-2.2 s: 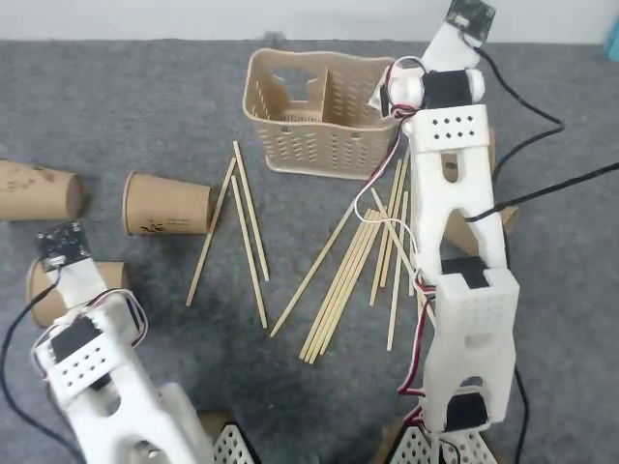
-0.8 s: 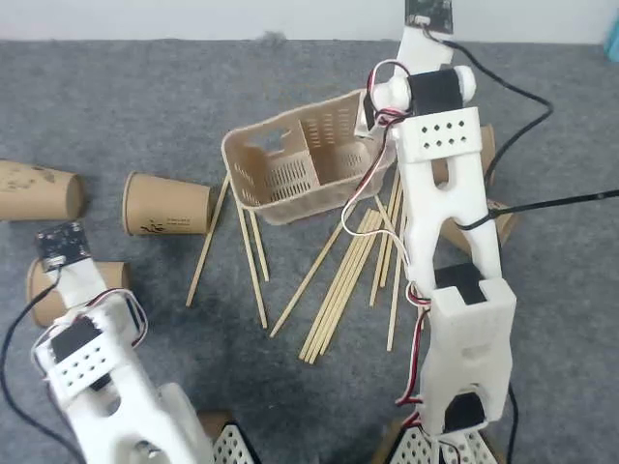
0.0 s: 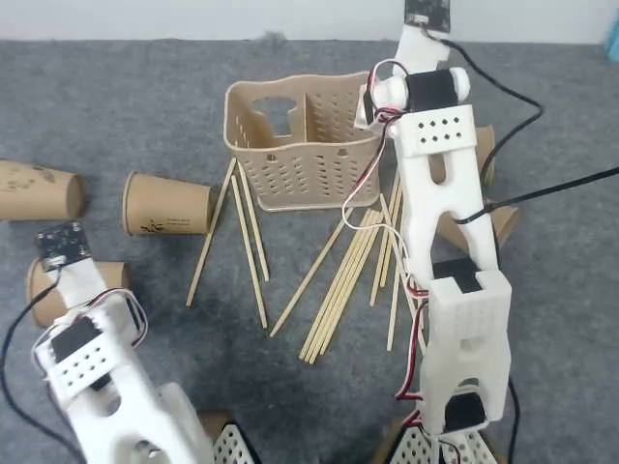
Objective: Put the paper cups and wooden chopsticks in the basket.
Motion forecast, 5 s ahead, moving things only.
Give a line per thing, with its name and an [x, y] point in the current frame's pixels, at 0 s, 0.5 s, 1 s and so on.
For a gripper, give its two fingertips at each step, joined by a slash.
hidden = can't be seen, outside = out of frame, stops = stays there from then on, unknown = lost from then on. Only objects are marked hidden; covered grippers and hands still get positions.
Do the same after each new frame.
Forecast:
beige plastic basket: [307, 142] [312, 142] [319, 136] stops
brown paper cup: [471, 218] [471, 218] [471, 218] [471, 218] [471, 218] [489, 218] [512, 230] [502, 254] [496, 258] stops
right gripper: [380, 124]/[388, 124] [380, 126]/[395, 128] [404, 137]/[430, 137] [457, 210]/[477, 210] [489, 248]/[503, 249] [496, 241]/[504, 243] [504, 244]/[511, 246] [503, 242]/[511, 244] [504, 226]/[513, 228] [524, 227]/[538, 231] [520, 252]/[538, 257]

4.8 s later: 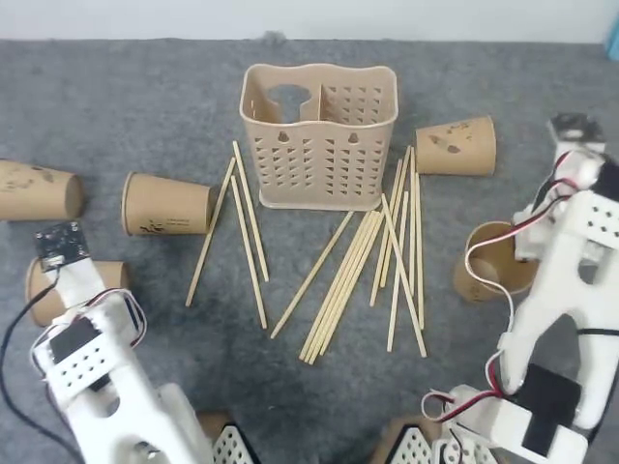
brown paper cup: [496, 261] [488, 259] [447, 178] [406, 96] [385, 83] [368, 86] [357, 101] [353, 107] stops
left gripper: [122, 325]/[116, 329] [122, 325]/[116, 329] [122, 325]/[116, 329] [122, 325]/[116, 329] [122, 325]/[116, 329] [122, 325]/[116, 329] [122, 325]/[116, 329] [122, 325]/[116, 329] [120, 320]/[114, 324] [79, 305]/[72, 310] [24, 292]/[16, 298]
right gripper: [522, 251]/[545, 258] [517, 253]/[527, 256] [479, 179]/[488, 181] [441, 106]/[449, 106] [418, 90]/[426, 90] [399, 89]/[408, 90] [420, 117]/[441, 118] [440, 191]/[459, 192] [445, 272]/[456, 271] [444, 297]/[452, 296] [444, 297]/[452, 296]

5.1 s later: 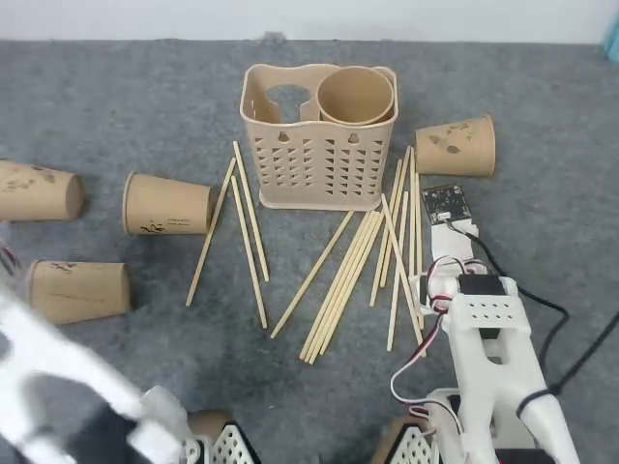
brown paper cup: [78, 291] [78, 291] [104, 283] [119, 280] [129, 279] [153, 275] [179, 270] [207, 268] [230, 265] [232, 257] [233, 249]
left gripper: [14, 290]/[6, 296] [19, 292]/[12, 298] [54, 276]/[46, 281] [79, 262]/[71, 266] [94, 256]/[86, 260] [113, 257]/[105, 261] [138, 258]/[130, 261] [190, 258]/[182, 258] [229, 256]/[222, 254] [220, 248]/[213, 246] [211, 240]/[204, 239]

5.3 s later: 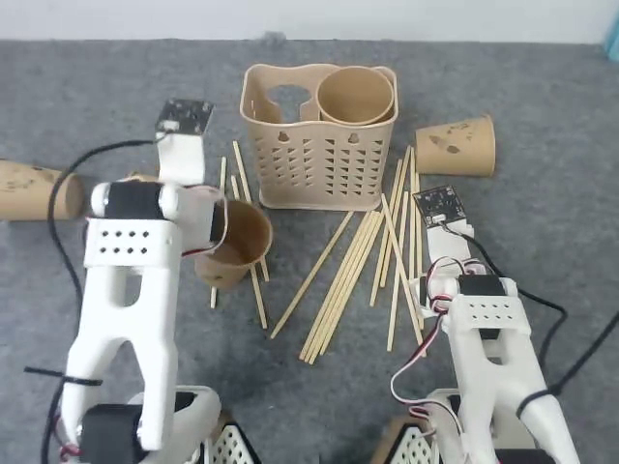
brown paper cup: [234, 244] [262, 136] [312, 48] [354, 53] [354, 71] [354, 89] [354, 100] stops
brown paper cup: [167, 205] [167, 205] [167, 205] [167, 205] [167, 205] [167, 205] [167, 205] [168, 206] [173, 223] [179, 246] [177, 246]
left gripper: [205, 235]/[198, 235] [224, 147]/[218, 148] [273, 68]/[268, 72] [296, 68]/[287, 73] [230, 92]/[216, 102] [164, 117]/[144, 130] [119, 155]/[99, 167] [120, 194]/[109, 200] [140, 202]/[132, 206] [143, 207]/[135, 211] [132, 216]/[124, 220]

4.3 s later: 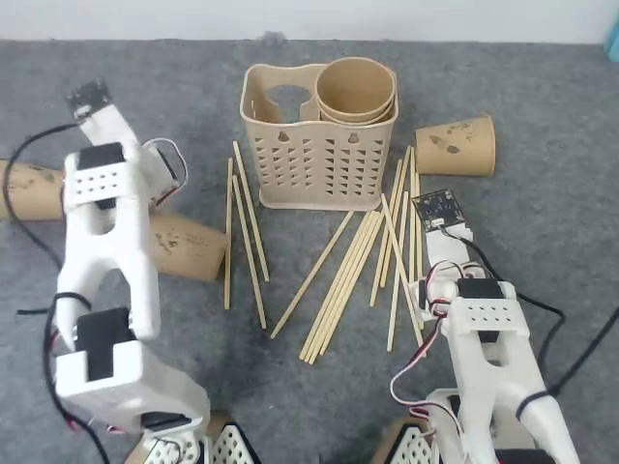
brown paper cup: [180, 246] [178, 246] [176, 246] [208, 259] [241, 272] [236, 271] [232, 273] [233, 261] [233, 201] [228, 98] [318, 43]
left gripper: [147, 204]/[139, 208] [136, 213]/[128, 217] [126, 221]/[117, 225] [181, 241]/[173, 242] [236, 261]/[228, 259] [220, 232]/[199, 233] [208, 233]/[173, 236] [214, 249]/[191, 250] [203, 205]/[197, 206] [197, 121]/[191, 125] [281, 59]/[275, 64]

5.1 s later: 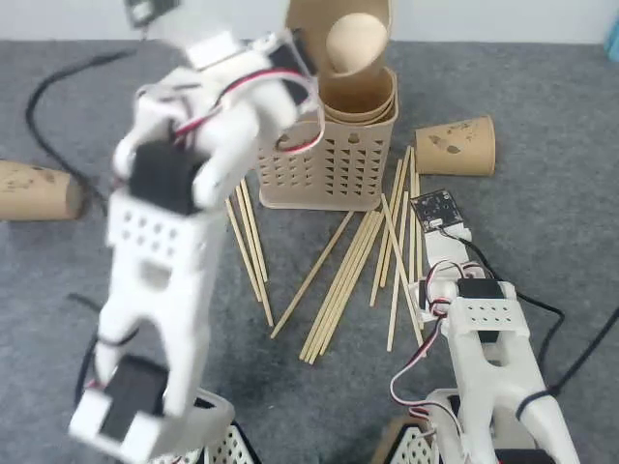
brown paper cup: [340, 34] [351, 63] [354, 91] stops
brown paper cup: [35, 191] [35, 191] [35, 191] [35, 191] [35, 191] [35, 191] [60, 191] [100, 187] [123, 187] [132, 191] [131, 191]
left gripper: [303, 47]/[297, 52] [322, 67]/[316, 71] [356, 54]/[309, 76] [83, 101]/[64, 114] outside outside [35, 180]/[27, 186] [68, 167]/[60, 172] [109, 159]/[101, 163] [138, 158]/[125, 165] [158, 152]/[122, 169]

